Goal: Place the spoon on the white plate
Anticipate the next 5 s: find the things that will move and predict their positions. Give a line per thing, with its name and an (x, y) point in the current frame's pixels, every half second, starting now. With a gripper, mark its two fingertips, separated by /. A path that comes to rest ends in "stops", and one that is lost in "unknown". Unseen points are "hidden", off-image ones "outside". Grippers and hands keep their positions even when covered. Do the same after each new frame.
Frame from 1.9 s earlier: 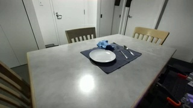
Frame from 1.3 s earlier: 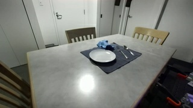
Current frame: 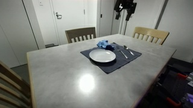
gripper: (127, 20)/(117, 19) (125, 26)/(117, 25) (126, 29)/(117, 28) (129, 38)/(119, 37) (129, 38)/(119, 37) (131, 45)/(121, 45) (128, 48)/(119, 48) (129, 48)/(120, 48) (132, 49)/(123, 48) (132, 50)/(123, 49) (133, 51)/(123, 51)

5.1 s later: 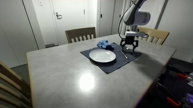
metal spoon: (128, 50) (128, 50) (128, 50) (129, 50) (129, 50) (128, 50) (127, 51) (128, 50) (130, 48) (130, 46) (126, 44)
gripper: (133, 51)/(123, 51) (133, 51)/(123, 51) (133, 51)/(123, 51) (131, 51)/(124, 51) (129, 51)/(124, 51) (127, 51)/(126, 51) (127, 51)/(126, 51) (128, 51)/(128, 51) (130, 48)/(130, 48) (131, 46)/(130, 46) (126, 45)/(125, 45)

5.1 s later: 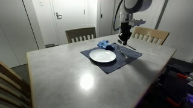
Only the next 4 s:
metal spoon: (125, 44) (120, 45) (118, 46) (114, 50) (112, 53) (111, 54) (109, 55) (108, 55) (108, 54)
gripper: (125, 45)/(124, 45) (119, 46)/(119, 46) (118, 47)/(117, 47) (115, 51)/(114, 51) (112, 53)/(112, 54) (111, 56)/(110, 56) (110, 56)/(110, 56) (110, 54)/(108, 56) (110, 49)/(107, 54)

